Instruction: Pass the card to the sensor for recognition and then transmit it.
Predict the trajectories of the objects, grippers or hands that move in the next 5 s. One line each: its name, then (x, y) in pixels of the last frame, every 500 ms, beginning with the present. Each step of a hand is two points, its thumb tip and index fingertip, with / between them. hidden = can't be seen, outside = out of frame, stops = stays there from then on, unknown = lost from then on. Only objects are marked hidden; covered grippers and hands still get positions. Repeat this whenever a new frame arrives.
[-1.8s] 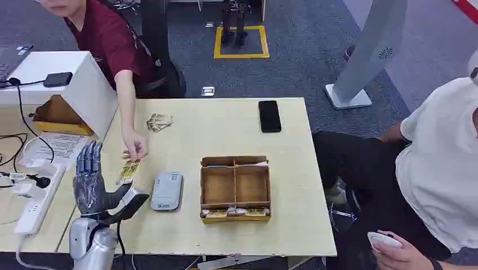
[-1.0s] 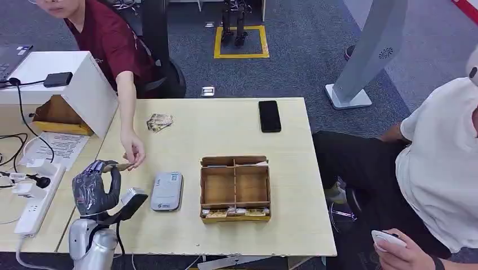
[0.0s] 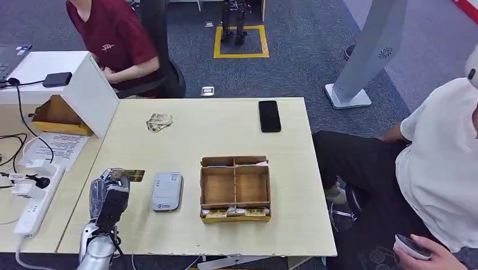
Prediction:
yellow printed card: (128, 175) (130, 185) (131, 190) (141, 190) (151, 186) (157, 183) (158, 178) (159, 183) stops
white VR controller: (413, 249) (405, 237) (393, 225) (385, 219) (382, 220) (380, 222) (375, 223) (371, 225) (370, 226) (367, 226) (364, 226)
robot hand: (122, 175)/(119, 171) (124, 186)/(122, 181) (125, 191)/(122, 185) (135, 191)/(131, 184) (146, 188)/(141, 182) (152, 184)/(147, 179) (154, 180)/(149, 175) (155, 185)/(150, 179) stops
human hand on the left: (103, 70)/(99, 74) (106, 65)/(106, 71) (106, 62)/(109, 69) (106, 61)/(109, 68) (106, 60)/(109, 67) (106, 58)/(109, 65) (110, 57)/(113, 66) (111, 59)/(114, 67) (105, 57)/(109, 65) (103, 60)/(104, 68) (102, 64)/(100, 70)
human hand on the right: (411, 236)/(394, 248) (404, 224)/(386, 235) (393, 213)/(375, 223) (385, 208)/(368, 216) (382, 208)/(365, 217) (379, 211)/(363, 220) (374, 213)/(358, 222) (370, 214)/(356, 224) (367, 216)/(353, 226) (364, 216)/(351, 227) (361, 216)/(348, 227)

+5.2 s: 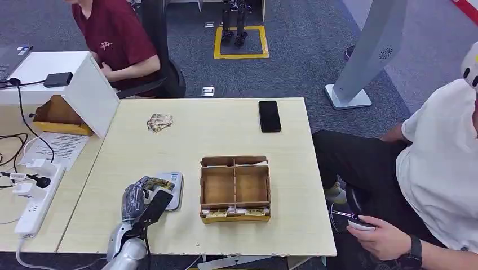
yellow printed card: (158, 184) (160, 185) (161, 186) (163, 187) (150, 172) (136, 156) (123, 140) (138, 131) (153, 121) stops
white VR controller: (363, 226) (367, 228) (372, 229) (376, 231) (370, 229) (364, 228) (358, 226) (397, 214) (436, 203) (448, 194) (433, 193)
robot hand: (152, 186)/(150, 180) (154, 187)/(152, 181) (156, 187)/(153, 182) (158, 187)/(155, 183) (145, 173)/(141, 169) (132, 158)/(127, 155) (119, 144)/(113, 141) (129, 145)/(111, 137) (139, 146)/(109, 133) (165, 180)/(136, 146) (191, 217)/(174, 173)
human hand on the left: (101, 65)/(98, 72) (116, 83)/(117, 90) (131, 101)/(136, 108) (146, 119)/(155, 126) (141, 124)/(149, 130) (136, 130)/(142, 133) (131, 135)/(135, 136) (142, 125)/(147, 128) (154, 115)/(159, 119) (158, 112)/(164, 119) (155, 115)/(163, 122)
human hand on the right: (359, 216)/(347, 227) (366, 219)/(351, 228) (372, 222)/(355, 229) (379, 225)/(358, 230) (372, 222)/(352, 229) (365, 220)/(346, 228) (358, 218)/(340, 227) (403, 208)/(379, 211) (449, 199)/(419, 194) (459, 190)/(431, 184) (438, 187)/(417, 181)

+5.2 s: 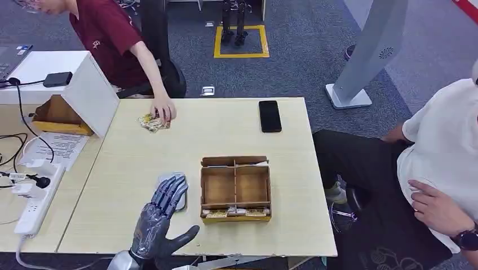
yellow printed packet: (216, 214) (216, 214) (216, 214) (216, 214) (216, 214) (216, 214) (216, 215) (216, 217) (216, 217) (206, 209) (185, 186)
white VR controller: (424, 195) (411, 189) (402, 186) (399, 184) (398, 184) (396, 186) (396, 188) (396, 188) (404, 183) (427, 175) (432, 173)
robot hand: (198, 227)/(187, 186) (203, 237)/(200, 197) (207, 244)/(215, 207) (212, 241)/(219, 204) (216, 237)/(220, 198) (217, 236)/(219, 196) (215, 229)/(216, 202) (211, 221)/(213, 213) (210, 219)/(213, 213) (201, 210)/(205, 202) (178, 185)/(187, 175)
human hand on the left: (153, 116)/(162, 123) (151, 115)/(160, 122) (143, 114)/(156, 123) (141, 113)/(155, 122) (143, 113)/(156, 120) (145, 114)/(156, 121) (147, 113)/(156, 122) (149, 112)/(157, 120) (148, 116)/(156, 122) (146, 120)/(153, 124) (145, 117)/(152, 122)
human hand on the right: (428, 186)/(409, 181) (415, 183)/(397, 179) (406, 179)/(388, 176) (404, 177)/(385, 174) (403, 178)/(384, 176) (403, 181)/(383, 179) (404, 183)/(383, 182) (404, 183)/(383, 181) (412, 179)/(391, 176) (434, 169)/(412, 166) (439, 167)/(414, 165)

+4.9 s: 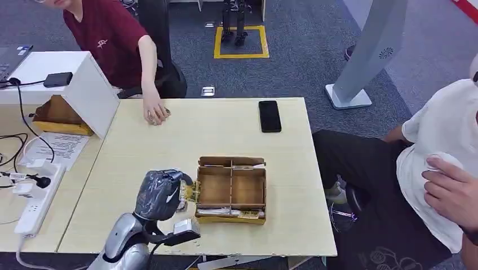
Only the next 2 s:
yellow printed packet: (189, 192) (169, 165) (153, 142) (127, 106) (128, 111)
white VR controller: (446, 170) (380, 188) (347, 207) (343, 209) (344, 210)
robot hand: (183, 191)/(191, 181) (161, 163)/(170, 155) (144, 139)/(152, 131) (120, 104)/(122, 94) (122, 110)/(123, 98)
human hand on the left: (146, 119)/(153, 124) (141, 113)/(147, 119) (135, 120)/(142, 123) (124, 112)/(131, 116) (126, 115)/(133, 116)
human hand on the right: (453, 163)/(428, 160) (387, 181)/(365, 185) (353, 196)/(331, 208) (349, 197)/(328, 209) (349, 199)/(327, 210)

